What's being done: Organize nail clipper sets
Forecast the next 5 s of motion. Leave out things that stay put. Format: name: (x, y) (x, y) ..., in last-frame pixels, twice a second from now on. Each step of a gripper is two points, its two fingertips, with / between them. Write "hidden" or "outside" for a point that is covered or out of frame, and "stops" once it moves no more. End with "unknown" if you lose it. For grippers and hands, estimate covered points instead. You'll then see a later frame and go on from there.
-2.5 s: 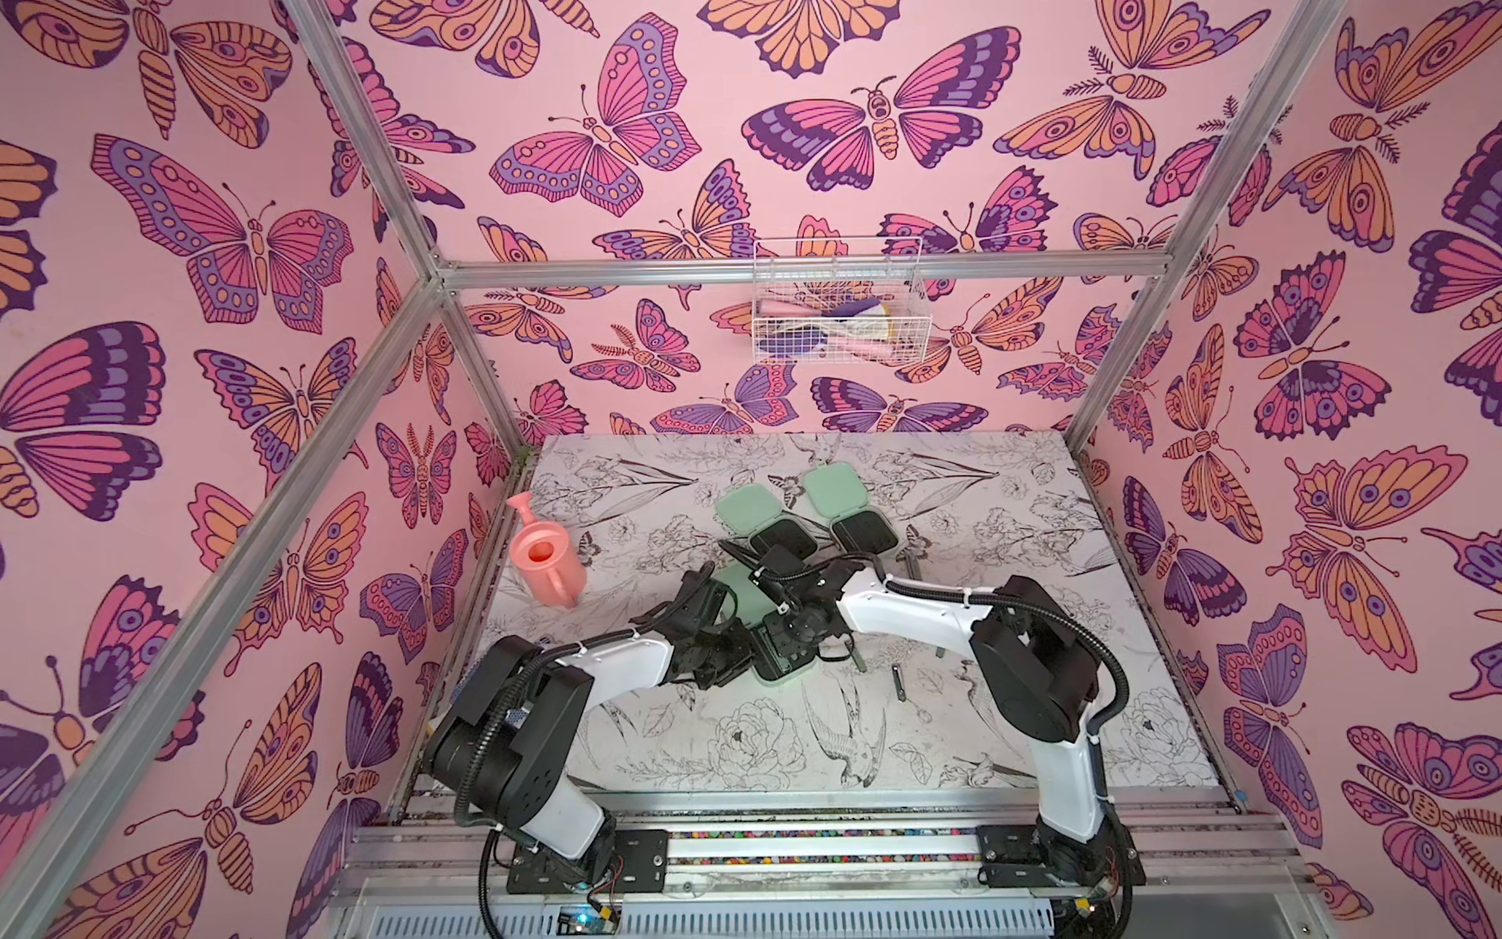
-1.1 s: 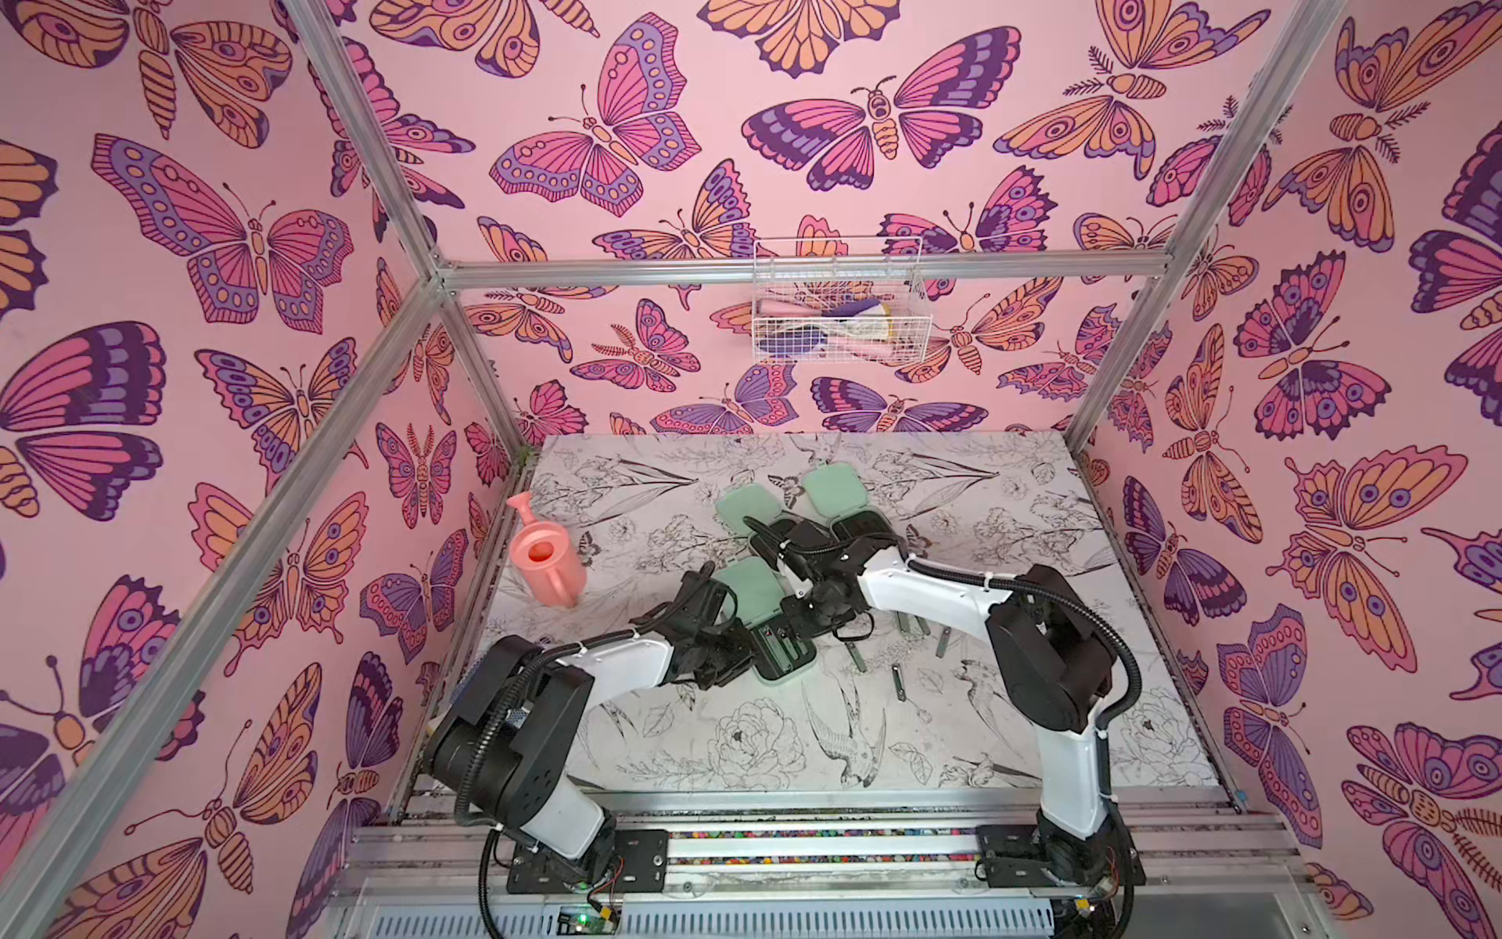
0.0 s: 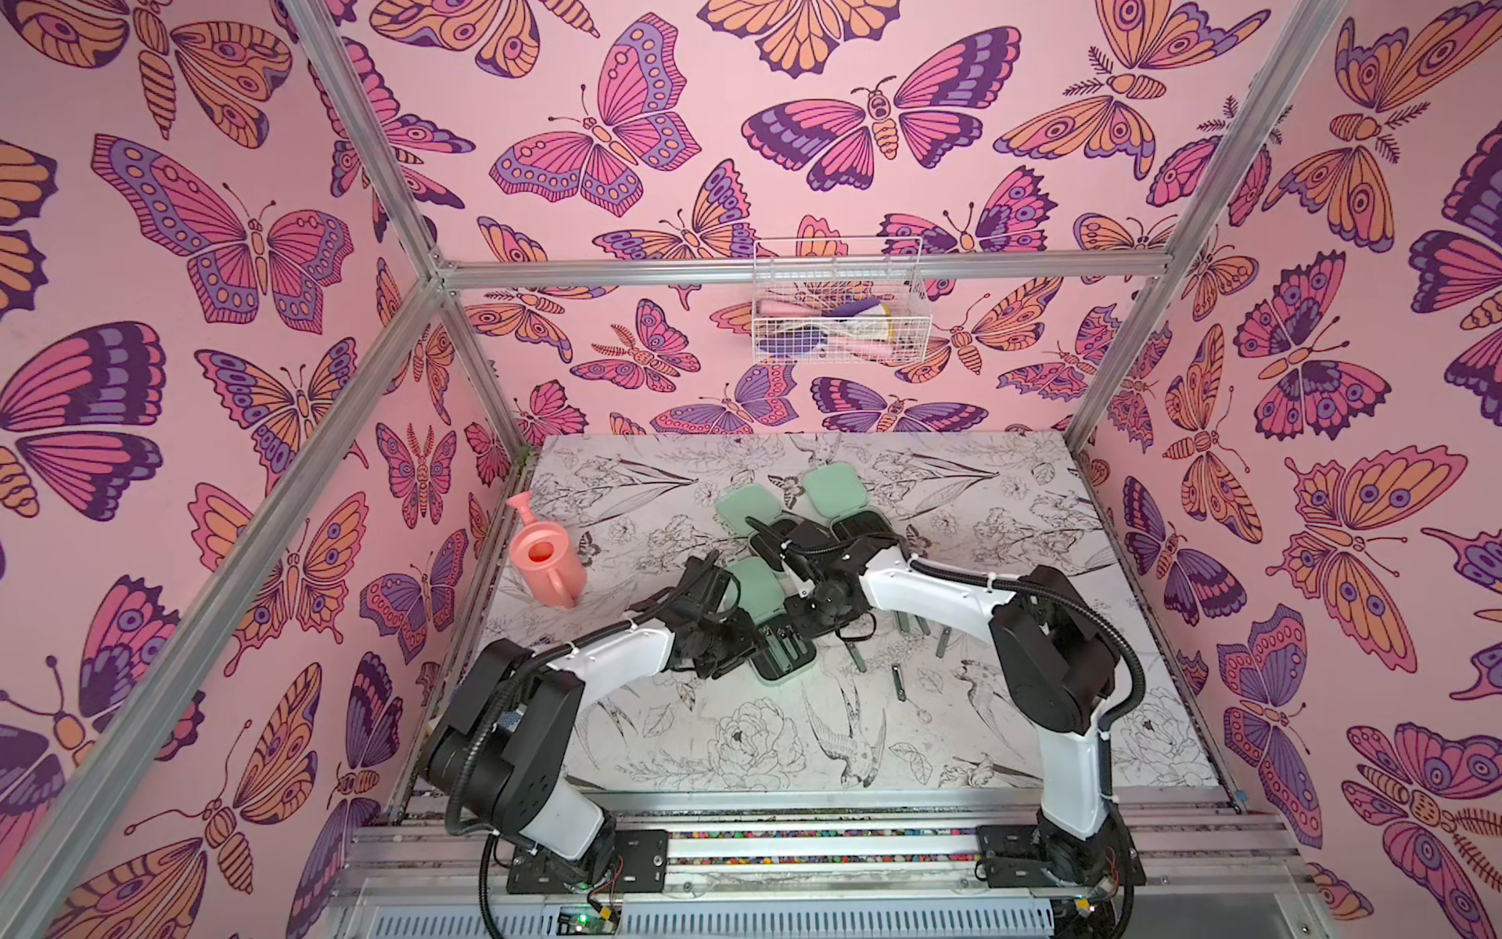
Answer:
robot's left gripper: (744, 657)/(767, 643) (670, 580)/(697, 558) (695, 583)/(705, 570) (708, 572)/(721, 559) (711, 573)/(722, 565) (713, 582)/(725, 574) (712, 572)/(725, 563) (739, 582)/(751, 575) (740, 647)/(754, 639) stops
robot's right gripper: (796, 628)/(813, 622) (815, 660)/(830, 658) (808, 681)/(817, 681) (815, 678)/(823, 678) (815, 674)/(823, 674) (813, 673)/(820, 673) (809, 671)/(816, 671) (799, 662)/(806, 662) (793, 633)/(801, 634) (806, 629)/(826, 631) (783, 622)/(805, 624)

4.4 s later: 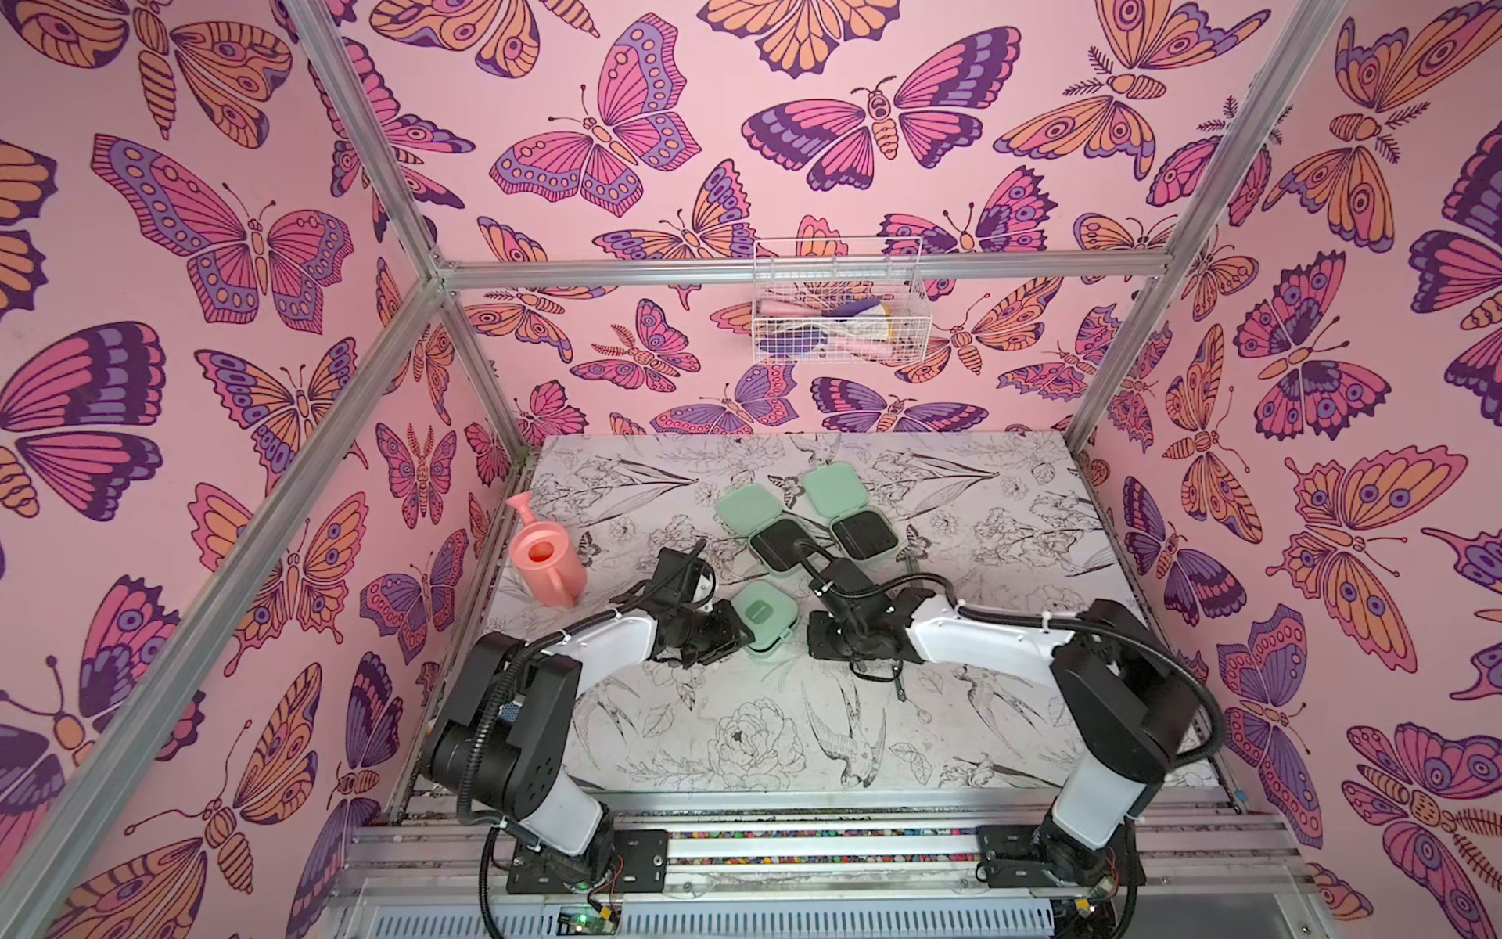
robot's left gripper: (740, 646)/(754, 638) (742, 650)/(756, 643) (742, 649)/(756, 642) (741, 616)/(755, 608) stops
robot's right gripper: (808, 640)/(823, 641) (779, 611)/(802, 613) (786, 631)/(802, 631) (783, 629)/(799, 630) (783, 623)/(798, 624) (774, 606)/(790, 608) (767, 607)/(784, 612) (761, 609)/(777, 616) (759, 616)/(774, 623) (767, 616)/(783, 622) (759, 613)/(771, 618)

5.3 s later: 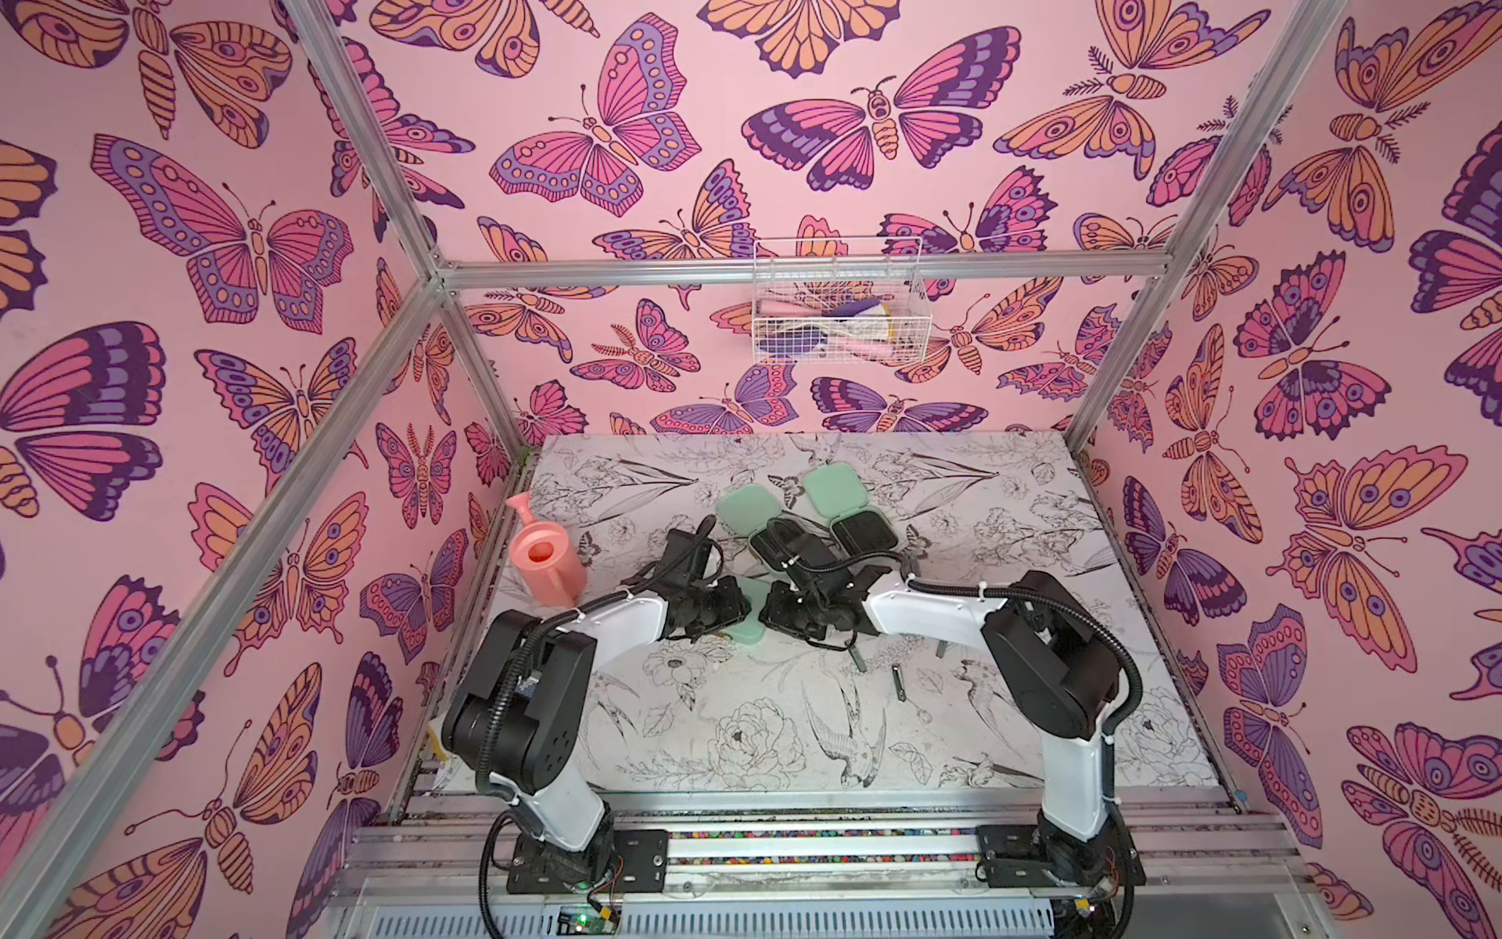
mint green manicure case with tools: (739, 610) (739, 610) (739, 610) (738, 610) (736, 609) (733, 608) (730, 607) (727, 606) (721, 604) (697, 600) (677, 599)
robot's left gripper: (738, 615)/(749, 610) (738, 615)/(749, 610) (738, 615)/(749, 610) (738, 615)/(749, 610) (736, 615)/(747, 610) (736, 614)/(747, 610) (735, 613)/(746, 609) (677, 635)/(698, 626) (674, 644)/(699, 633) (675, 661)/(697, 650) (706, 614)/(737, 603)
robot's right gripper: (759, 617)/(772, 622) (758, 618)/(771, 622) (756, 616)/(769, 621) (755, 614)/(769, 620) (750, 606)/(764, 613) (746, 602)/(759, 609) (746, 601)/(759, 608) (742, 605)/(759, 613) (746, 617)/(767, 623) (706, 609)/(718, 616) (744, 574)/(763, 581)

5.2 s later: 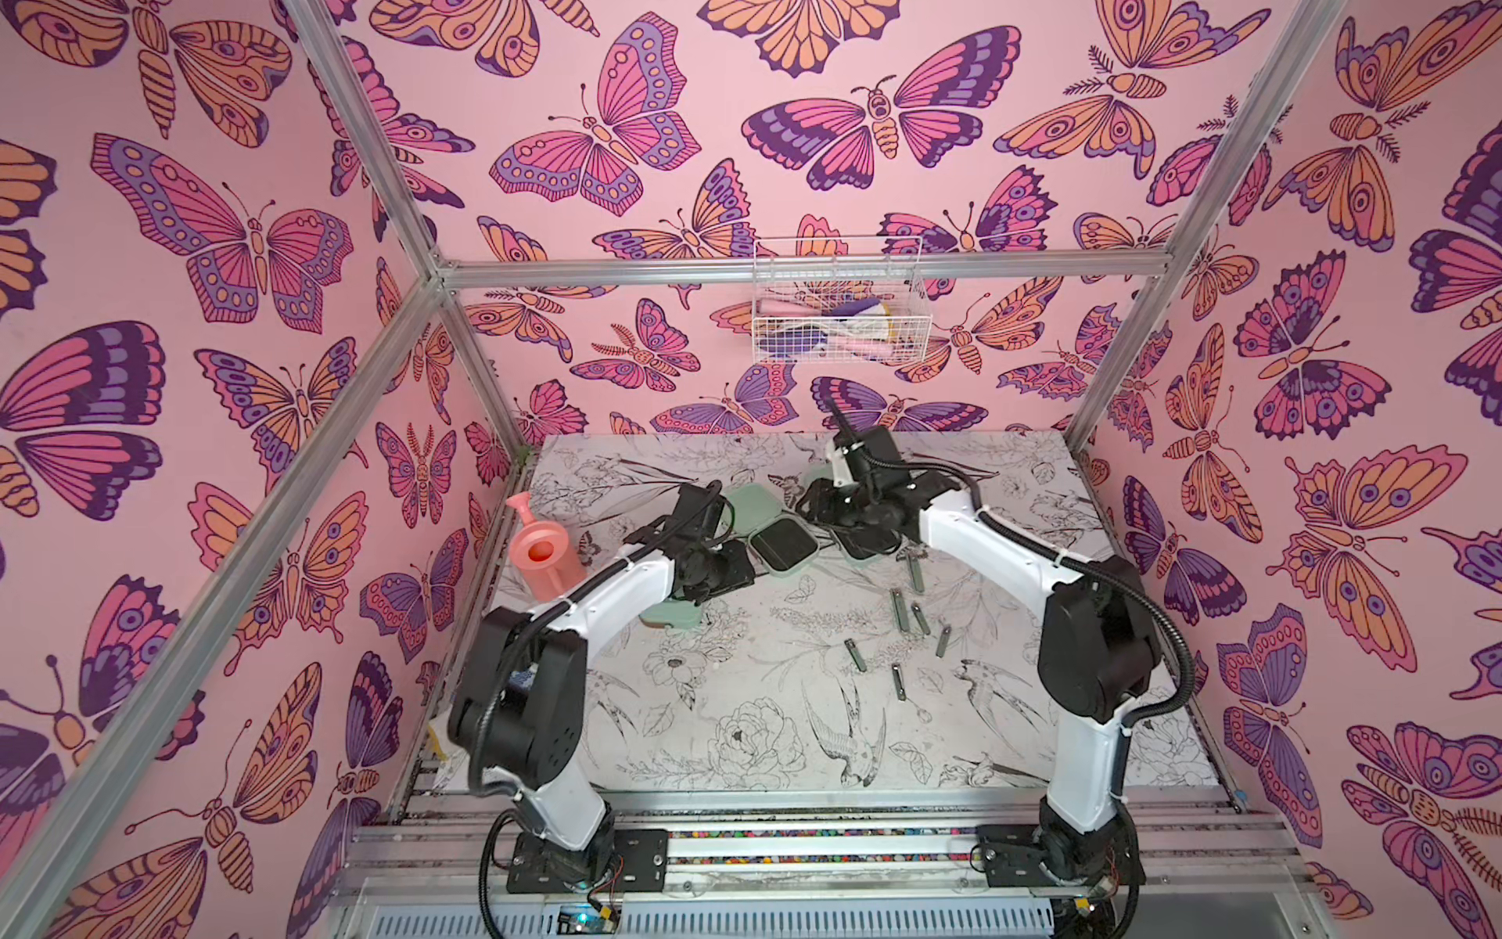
empty mint green manicure case: (765, 528) (765, 528) (764, 527) (760, 530) (757, 573) (760, 606) (770, 615) stops
robot's left gripper: (729, 583)/(756, 573) (751, 558)/(775, 547) (753, 558)/(777, 547) (753, 555)/(775, 544) (732, 597)/(756, 585) (730, 632)/(756, 621) (718, 645)/(742, 635) (725, 645)/(747, 636) stops
robot's right gripper: (796, 508)/(814, 512) (805, 542)/(820, 540) (800, 543)/(812, 542) (801, 539)/(808, 539) (807, 585)/(812, 585) (810, 631)/(820, 632) (843, 619)/(867, 620) (890, 607)/(914, 606) stops

